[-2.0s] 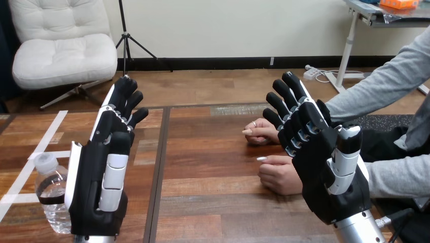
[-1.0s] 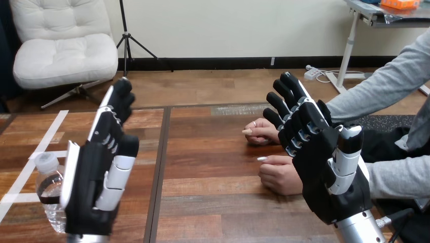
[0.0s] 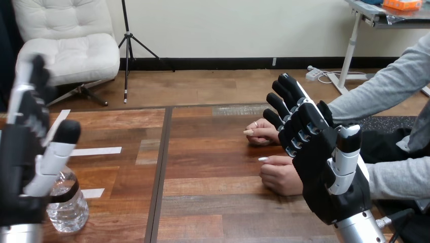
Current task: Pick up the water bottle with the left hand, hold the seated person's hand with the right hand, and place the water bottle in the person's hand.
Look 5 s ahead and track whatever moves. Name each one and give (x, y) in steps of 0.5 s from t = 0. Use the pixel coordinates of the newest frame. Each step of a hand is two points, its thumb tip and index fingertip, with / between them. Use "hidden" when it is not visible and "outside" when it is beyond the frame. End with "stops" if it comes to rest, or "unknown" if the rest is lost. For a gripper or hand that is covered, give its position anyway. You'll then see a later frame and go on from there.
left robot hand: (71, 123)/(37, 56) (48, 117)/(6, 57) (26, 110)/(0, 57) (13, 106)/(0, 59) (5, 109)/(0, 64) (5, 114)/(0, 72) (7, 125)/(0, 85) (7, 135)/(0, 98) (7, 144)/(0, 112) (7, 150)/(0, 121) (7, 153)/(0, 129)

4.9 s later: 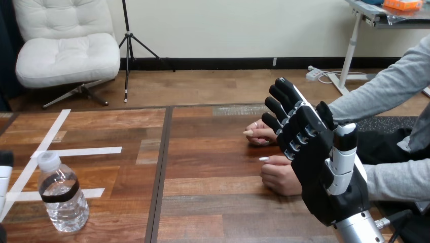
left robot hand: (5, 152)/(0, 128) (15, 154)/(0, 134) (28, 157)/(0, 141) (52, 166)/(0, 148) (64, 176)/(0, 150) (69, 177)/(1, 146) (74, 179)/(5, 142) (79, 182)/(14, 139) (86, 185)/(24, 139) (91, 191)/(32, 147) (91, 188)/(33, 144)

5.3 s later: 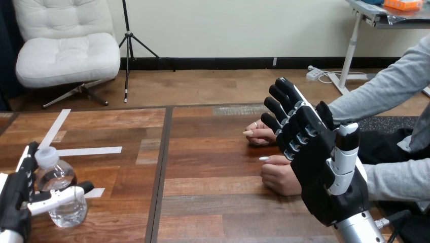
clear water bottle: (60, 189) (58, 187) (57, 186) (57, 186) (57, 185) (56, 184) (54, 183) (52, 184) (52, 185) (50, 183) (48, 182)
left robot hand: (91, 185)/(34, 143) (94, 182)/(37, 143) (94, 186)/(37, 149) (96, 187)/(43, 154) (97, 184)/(51, 156) (94, 177)/(62, 155) (91, 173)/(72, 157) (90, 173)/(72, 161) stops

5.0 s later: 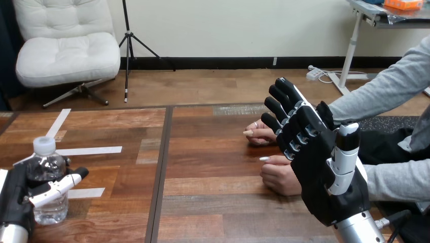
clear water bottle: (48, 182) (51, 168) (59, 154) (71, 144) (81, 142) (88, 144) (92, 144) (97, 144) stops
left robot hand: (87, 171)/(69, 162) (91, 159)/(73, 146) (100, 147)/(81, 132) (114, 139)/(94, 123) (125, 139)/(105, 121) (132, 142)/(112, 123) (137, 143)/(117, 124) (141, 143)/(122, 125) stops
right robot hand: (349, 126)/(279, 80) (343, 129)/(276, 82) (330, 136)/(269, 93) (316, 138)/(269, 99) (310, 137)/(277, 98) (305, 138)/(284, 98) (298, 145)/(290, 102) (290, 157)/(292, 112) (289, 166)/(295, 120) (292, 174)/(299, 126) (295, 177)/(301, 130)

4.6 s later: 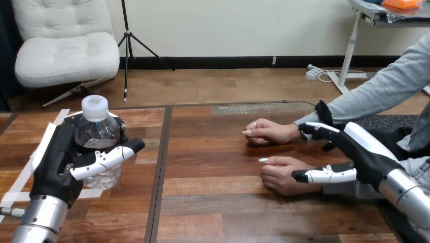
clear water bottle: (99, 144) (98, 143) (97, 147) (95, 149) (94, 150) (93, 150) (91, 150) (89, 149) stops
left robot hand: (143, 143)/(123, 124) (142, 142)/(123, 124) (141, 146)/(122, 128) (140, 147)/(121, 130) (139, 147)/(120, 130) (138, 148)/(119, 131) (136, 147)/(117, 131) (134, 146)/(115, 129) stops
right robot hand: (293, 175)/(300, 127) (296, 178)/(302, 130) (300, 177)/(302, 128) (301, 179)/(302, 133) (302, 181)/(303, 134) (305, 183)/(305, 137) (312, 190)/(311, 142) (316, 193)/(315, 143) (321, 196)/(317, 145) (325, 198)/(317, 148) (324, 198)/(316, 150)
human hand on the right: (259, 160)/(262, 169) (259, 160)/(262, 169) (257, 160)/(261, 169) (257, 160)/(261, 169) (255, 162)/(259, 171) (252, 164)/(257, 173) (249, 169)/(255, 176) stops

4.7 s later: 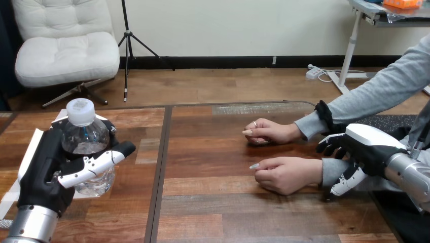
right robot hand: (326, 198)/(317, 149) (323, 197)/(315, 150) (320, 197)/(312, 152) (318, 197)/(310, 152) (318, 197)/(310, 152) (316, 195)/(309, 152) (313, 193)/(308, 152) (311, 191)/(307, 152) (309, 189)/(306, 151) (308, 188)/(305, 150) (307, 186)/(304, 148)
human hand on the right: (250, 168)/(256, 176) (248, 169)/(254, 177) (246, 171)/(252, 177) (245, 171)/(251, 178) (244, 171)/(250, 178) (243, 172)/(249, 178) (242, 173)/(248, 178) (240, 172)/(247, 178) (239, 168)/(245, 175) (238, 165)/(244, 172) (237, 162)/(243, 170)

